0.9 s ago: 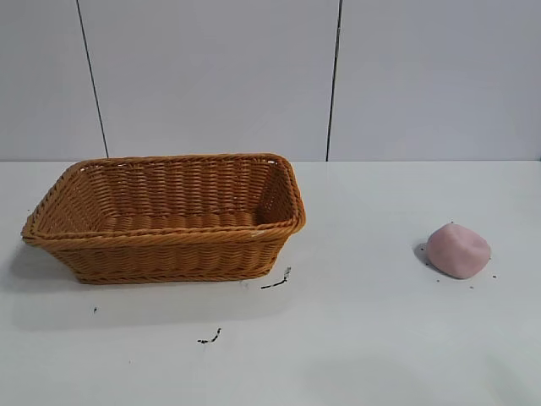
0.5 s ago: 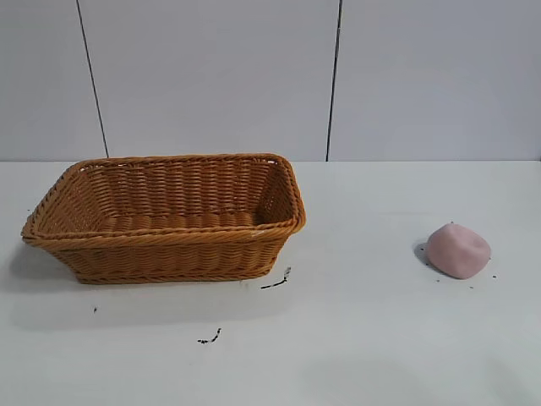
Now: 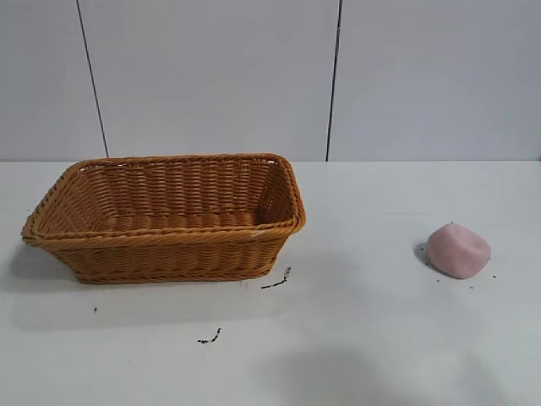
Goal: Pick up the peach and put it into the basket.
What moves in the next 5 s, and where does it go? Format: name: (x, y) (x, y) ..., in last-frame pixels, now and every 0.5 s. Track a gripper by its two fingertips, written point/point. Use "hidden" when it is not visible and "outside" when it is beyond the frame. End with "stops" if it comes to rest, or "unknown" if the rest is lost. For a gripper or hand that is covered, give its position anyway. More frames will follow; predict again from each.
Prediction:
pink peach: (458, 250) (458, 250) (458, 250) (458, 250) (458, 250) (458, 231) (441, 108) (313, 58) (204, 160) (184, 197) (180, 215)
black robot gripper: outside outside outside (423, 254)/(498, 245) (421, 267)/(496, 258) (444, 246)/(473, 238) (435, 123)/(446, 116) (309, 75)/(319, 69) (203, 175)/(211, 167) (210, 169)/(240, 159) (237, 136)/(294, 126)

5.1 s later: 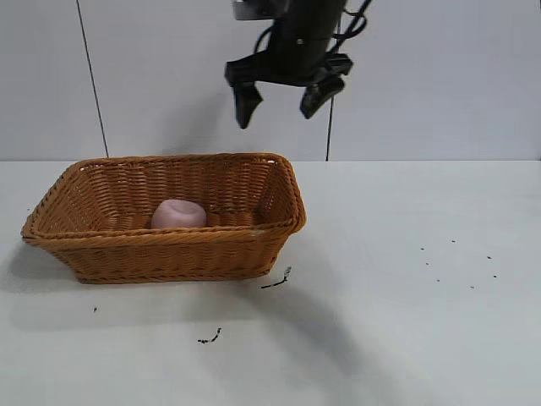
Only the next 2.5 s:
black robot gripper: (243, 128)/(307, 118) (380, 114)/(446, 111) (423, 82)/(496, 81) (514, 41)/(539, 42) outside outside

